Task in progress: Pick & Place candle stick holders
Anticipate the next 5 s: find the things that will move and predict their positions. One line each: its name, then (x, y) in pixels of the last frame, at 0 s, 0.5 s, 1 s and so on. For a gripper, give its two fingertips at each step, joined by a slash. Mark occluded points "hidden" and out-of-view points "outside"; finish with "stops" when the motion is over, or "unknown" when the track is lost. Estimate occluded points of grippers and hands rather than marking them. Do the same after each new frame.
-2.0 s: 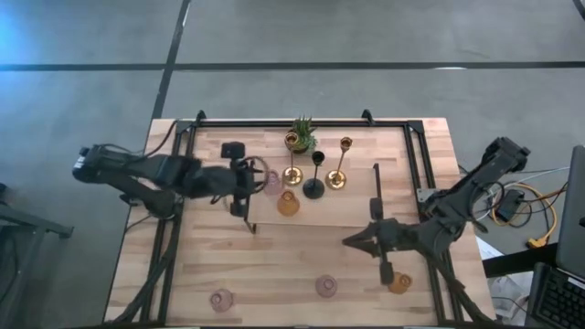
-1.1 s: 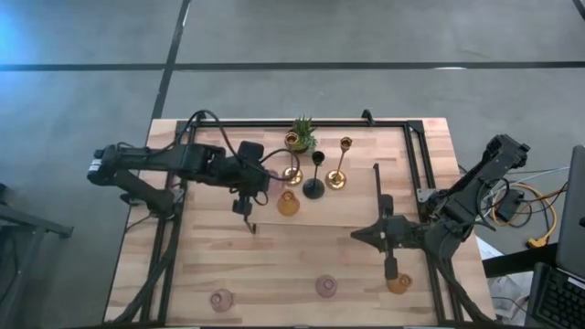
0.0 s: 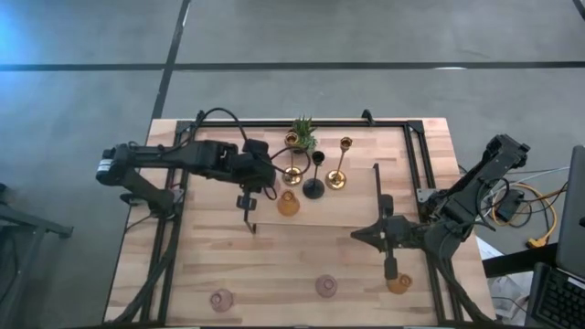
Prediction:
robot's left gripper: (268, 176)/(267, 181) (267, 172)/(266, 177) (273, 198)/(271, 203) (283, 198)/(281, 204) (284, 197)/(282, 203) (286, 199)/(284, 204) (281, 194)/(280, 199) (258, 210)/(257, 216) (222, 251)/(222, 257) (194, 276)/(195, 281) (191, 312)/(190, 318)
robot's right gripper: (351, 235)/(351, 235) (351, 235)/(351, 235) (351, 235)/(351, 235) (351, 236)/(351, 236) (351, 236)/(351, 236) (351, 236)/(351, 236) (351, 236)/(351, 236) (357, 252)/(357, 252) (358, 257)/(358, 257) (355, 244)/(355, 244) (355, 232)/(355, 232)

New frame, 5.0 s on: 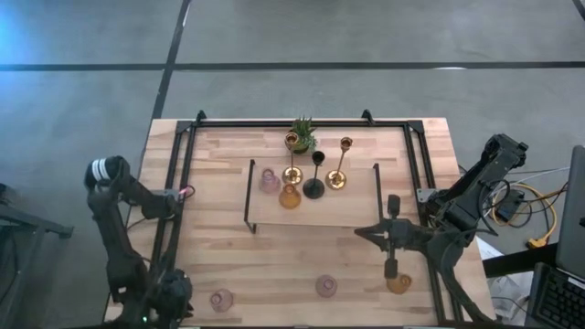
pink glass candle holder: (221, 300) (221, 300) (224, 298) (237, 292) (238, 292) (238, 292) (238, 291) (238, 288) (247, 283) (264, 275) (284, 250)
robot's left gripper: (191, 312)/(190, 318) (203, 317)/(203, 322) (212, 303)/(213, 309) (220, 294)/(221, 300) (227, 285)/(228, 301) (234, 282)/(235, 299) (238, 282)/(238, 299) (239, 279)/(240, 291) (242, 281)/(243, 290) (268, 275)/(268, 284) (296, 242)/(299, 251)
robot's right gripper: (355, 232)/(355, 232) (355, 232)/(355, 232) (355, 232)/(355, 232) (355, 232)/(355, 232) (377, 214)/(377, 214) (389, 198)/(389, 198) stops

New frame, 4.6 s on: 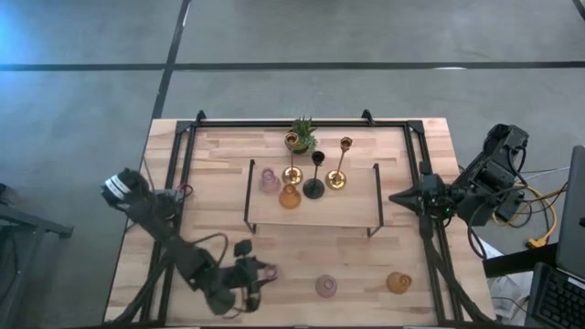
pink glass candle holder: (268, 273) (288, 244) (305, 220) (309, 212) stops
robot's left gripper: (275, 268)/(277, 277) (300, 238)/(303, 247) (310, 212)/(315, 220) (314, 204)/(319, 212) (314, 200)/(319, 207) (314, 199)/(319, 205) (313, 198)/(320, 207) (314, 200)/(320, 209) (313, 198)/(321, 211) stops

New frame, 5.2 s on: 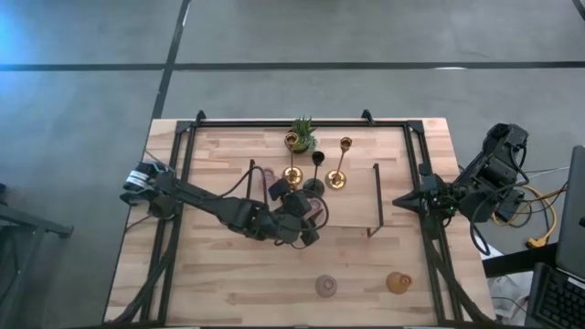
amber glass candle holder: (399, 282) (399, 282) (399, 282) (399, 282) (399, 282) (399, 282) (399, 282) (399, 282) (399, 282) (392, 282) (385, 280)
robot's left gripper: (312, 193)/(321, 208) (312, 188)/(322, 204) (296, 201)/(303, 221) (265, 261)/(266, 281) (267, 260)/(267, 279) (273, 259)/(272, 277) stops
robot's right gripper: (393, 204)/(393, 204) (393, 204)/(393, 204) (392, 204)/(392, 204) (385, 234)/(385, 234) (385, 262)/(385, 262) (410, 298)/(410, 298) (414, 302)/(414, 302) (417, 298)/(417, 298) (417, 280)/(417, 279) (405, 284)/(405, 284) (390, 280)/(390, 279)

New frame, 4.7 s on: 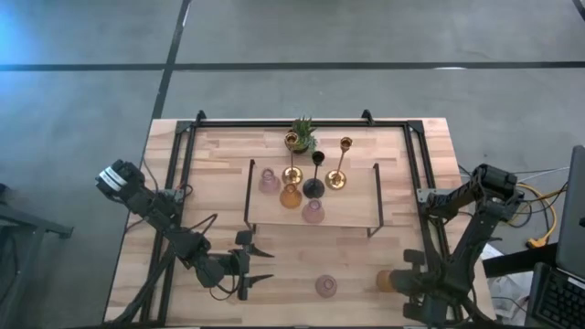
amber glass candle holder: (388, 281) (383, 279) (378, 276) (373, 274) (371, 271) (368, 267) (360, 256) (352, 244) (348, 206) (343, 200) (340, 199)
robot's right gripper: (398, 284)/(398, 284) (389, 281)/(389, 276) (380, 279)/(382, 265) (372, 275)/(374, 266) (367, 275)/(370, 262) (365, 271)/(367, 261) (361, 271)/(363, 263) (350, 247)/(351, 239) (345, 204)/(347, 197) (340, 199)/(343, 191) (337, 197)/(339, 189)

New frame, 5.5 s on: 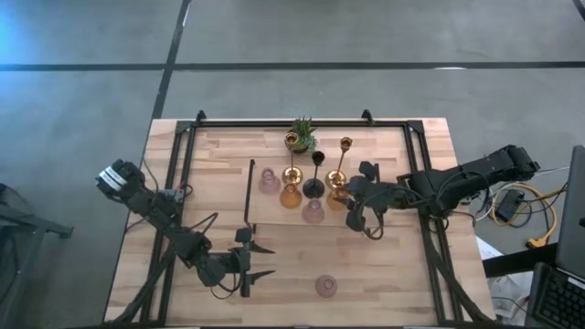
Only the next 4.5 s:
robot's right gripper: (334, 197)/(336, 190) (333, 197)/(335, 190) (331, 198)/(333, 190) (331, 199)/(334, 189) (330, 201)/(334, 187) (329, 203)/(335, 184) (332, 202)/(337, 183) (354, 247)/(351, 229) (365, 289)/(365, 275) (349, 292)/(352, 279)

